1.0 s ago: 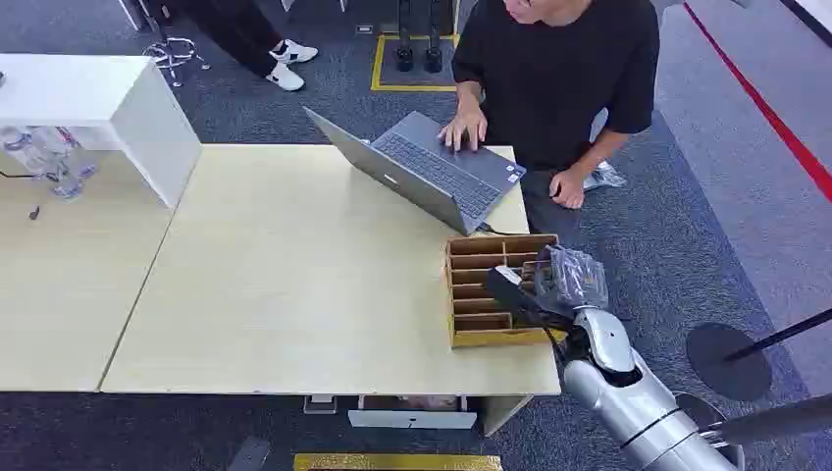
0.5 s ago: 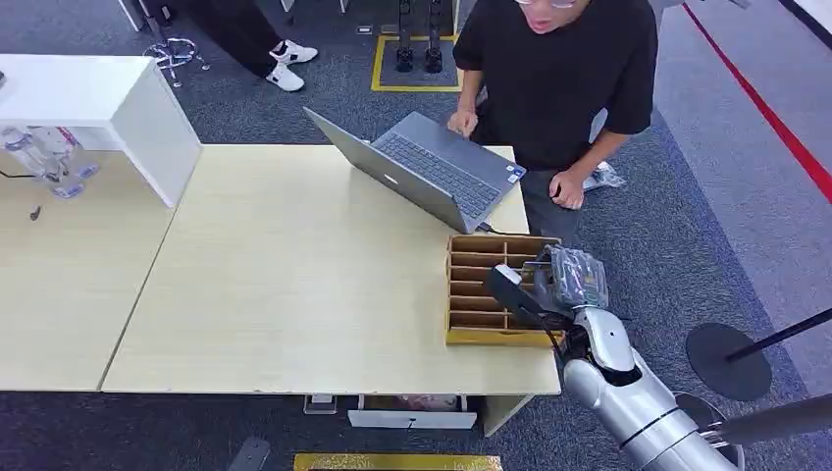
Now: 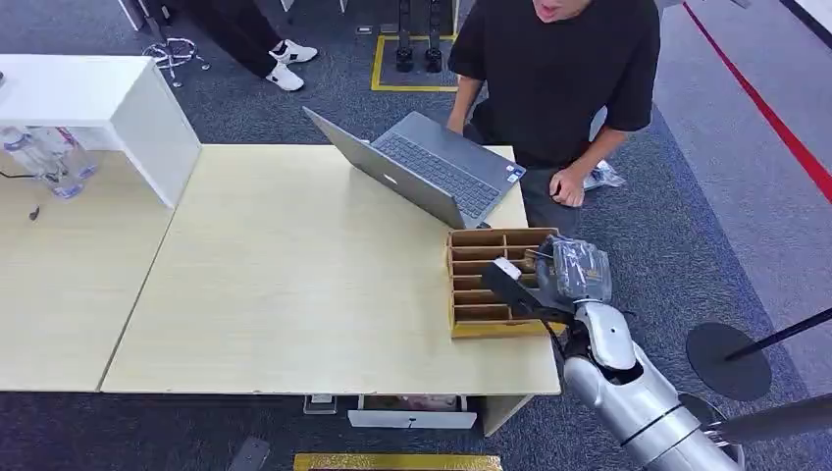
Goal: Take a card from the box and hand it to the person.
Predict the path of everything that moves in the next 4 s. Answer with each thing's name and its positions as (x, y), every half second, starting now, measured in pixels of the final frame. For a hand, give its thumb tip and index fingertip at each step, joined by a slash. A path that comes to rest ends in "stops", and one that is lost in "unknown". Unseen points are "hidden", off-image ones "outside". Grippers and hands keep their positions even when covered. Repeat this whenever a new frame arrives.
wooden compartment box: (506, 282) (507, 276) (501, 286) (495, 297) (495, 297) (495, 297) (502, 307) (506, 314) (506, 315)
small yellow card: (542, 256) (551, 211) hidden hidden hidden (559, 196) (567, 201) (566, 204) (555, 203)
robot hand: (539, 261)/(546, 251) (551, 217)/(558, 206) (572, 215)/(579, 204) (593, 212)/(601, 202) (583, 223)/(608, 189) (578, 235)/(614, 170) (575, 238)/(626, 159) (566, 245)/(629, 163) (548, 263)/(613, 185)
human hand on the left: (447, 131)/(452, 140) (447, 131)/(452, 140) (447, 131)/(452, 140) (446, 131)/(451, 140) (447, 131)/(452, 140) (475, 196)/(484, 213) (484, 247)/(505, 267) (487, 195)/(510, 208) (464, 141)/(475, 150)
human hand on the right: (551, 193)/(556, 200) (553, 208)/(564, 221) (553, 236)/(556, 253) (553, 264)/(547, 285) (544, 248)/(549, 268) (544, 210)/(552, 224) (552, 196)/(560, 209) (552, 198)/(561, 212) (543, 195)/(550, 210)

